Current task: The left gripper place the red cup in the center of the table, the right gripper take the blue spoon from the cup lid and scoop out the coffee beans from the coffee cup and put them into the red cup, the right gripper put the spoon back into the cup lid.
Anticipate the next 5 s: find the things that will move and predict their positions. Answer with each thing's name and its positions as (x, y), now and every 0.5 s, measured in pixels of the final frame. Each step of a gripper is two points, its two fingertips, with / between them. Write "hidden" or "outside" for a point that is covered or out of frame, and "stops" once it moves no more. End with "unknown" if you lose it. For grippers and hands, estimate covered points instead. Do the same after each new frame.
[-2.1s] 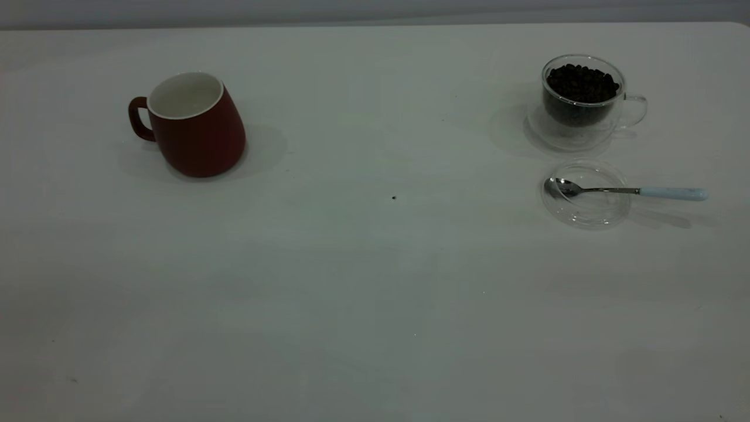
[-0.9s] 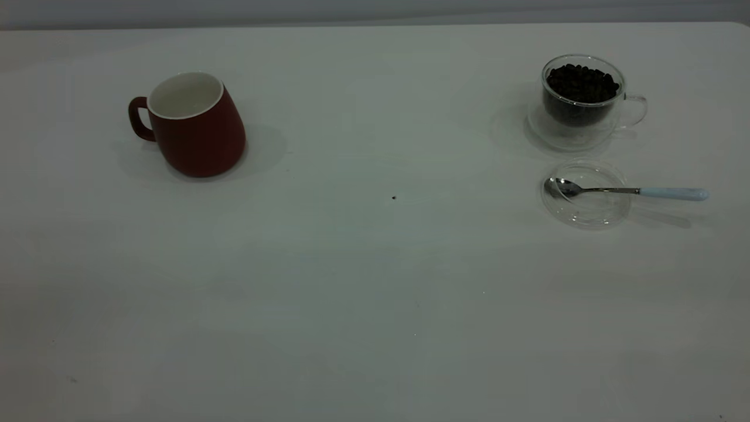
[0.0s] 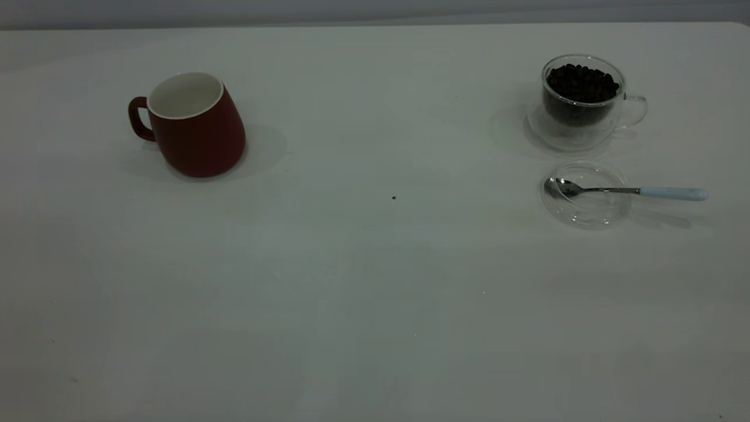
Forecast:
red mug: (193, 124) (193, 124) (193, 124) (193, 124) (193, 124) (193, 124) (193, 124) (194, 123) (201, 122) (216, 122) (278, 126)
robot's left gripper: outside outside outside outside (9, 14)/(52, 42) (37, 34)/(69, 67) (111, 79)/(112, 117) (147, 110)/(140, 147) (160, 117)/(152, 152) (175, 135)/(166, 170) (248, 135)/(242, 171)

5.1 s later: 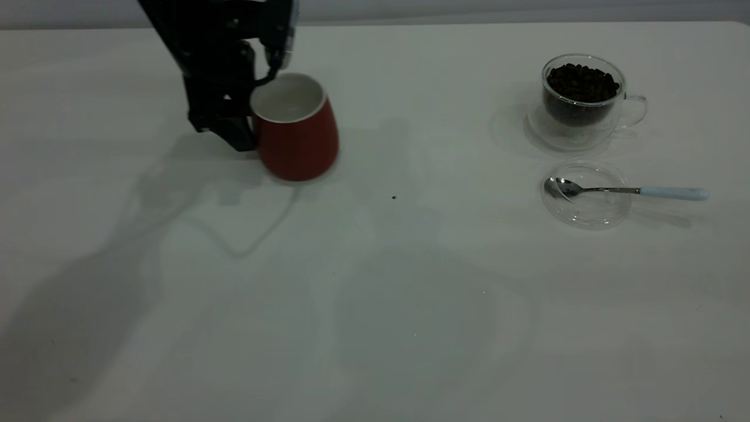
red mug: (289, 127) (313, 128) (337, 129) stops
robot's left gripper: (258, 136)/(252, 173) (293, 144)/(287, 181) (310, 132)/(306, 169) (283, 136)/(274, 171) outside outside outside outside outside outside outside

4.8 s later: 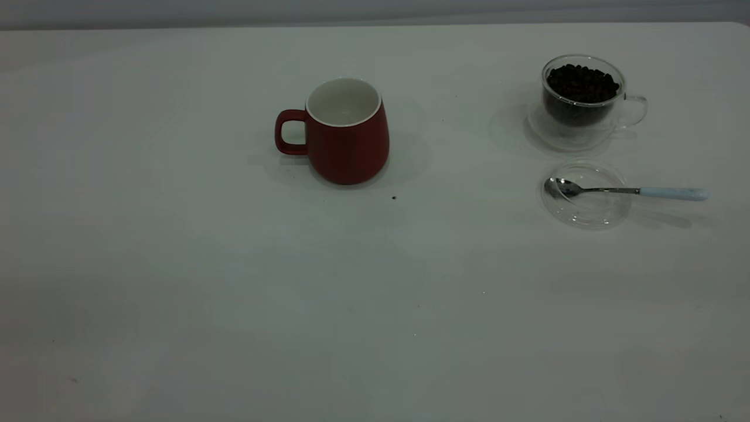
robot's right gripper: outside outside outside outside outside outside outside (686, 9)/(743, 16) outside (735, 110)/outside (706, 158)/(735, 188)

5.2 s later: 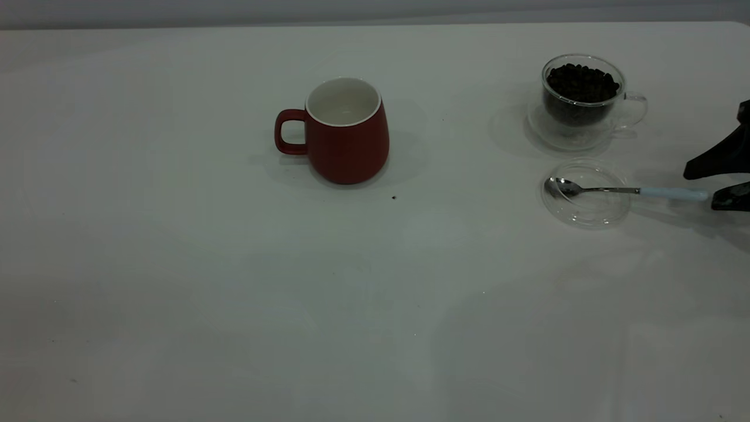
blue-handled spoon: (627, 191) (627, 191) (627, 191) (627, 191) (627, 191) (624, 188) (622, 184) (625, 178) (645, 140) (671, 52) (675, 43)
robot's right gripper: (697, 167)/(724, 196) (681, 170)/(704, 200) (671, 171)/(691, 202) (665, 172)/(683, 203) (661, 179)/(679, 210) (664, 190)/(675, 210) (664, 191)/(670, 202) (662, 192)/(665, 199) (695, 150)/(699, 156) (723, 29)/(727, 36) (719, 38)/(724, 45)

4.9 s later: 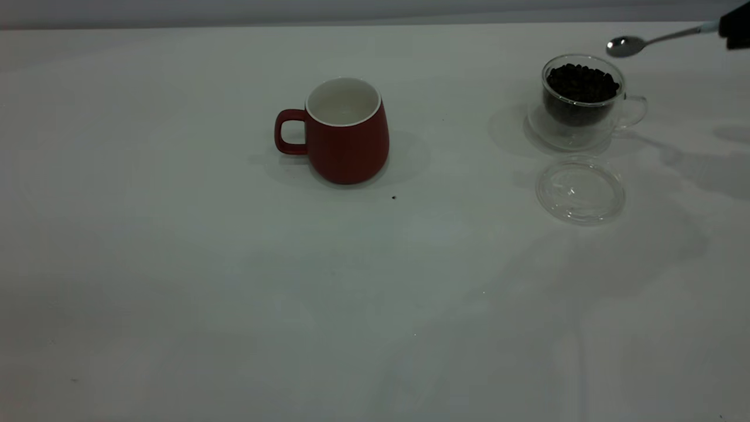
blue-handled spoon: (684, 33) (647, 75) (640, 87) (638, 85) (641, 79) (651, 70) (657, 57) (659, 45) (654, 36) (614, 32) (529, 36)
robot's right gripper: (733, 24)/(737, 31) (685, 69)/(690, 76) (678, 83)/(682, 90) (676, 81)/(680, 88) (684, 75)/(687, 82) (689, 68)/(692, 76) (700, 53)/(703, 62) (704, 46)/(706, 55) (702, 33)/(703, 43) (664, 34)/(665, 44) (567, 36)/(569, 45)

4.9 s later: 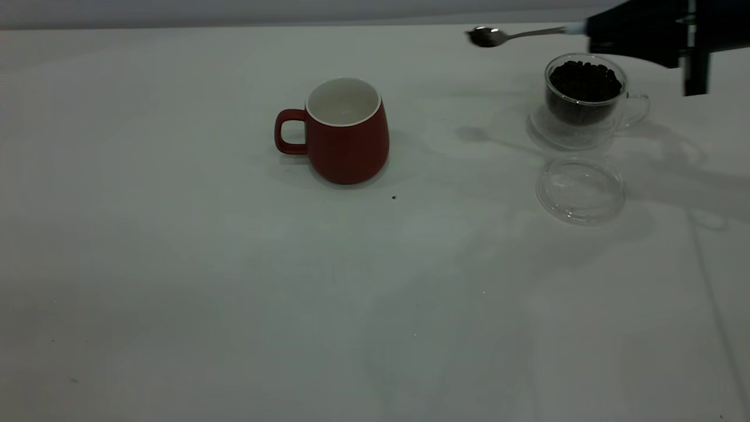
blue-handled spoon: (551, 32) (462, 49) (429, 61) (415, 85) (413, 90) (412, 76) (544, 52) (661, 58) (637, 154) (625, 184) (619, 187)
robot's right gripper: (591, 32)/(593, 42) (500, 49)/(503, 58) (459, 61)/(463, 70) (441, 85)/(446, 92) (439, 96)/(444, 100) (440, 84)/(445, 87) outside (706, 62)/(710, 70) (677, 163)/(681, 170) (663, 187)/(666, 194) (652, 197)/(655, 205)

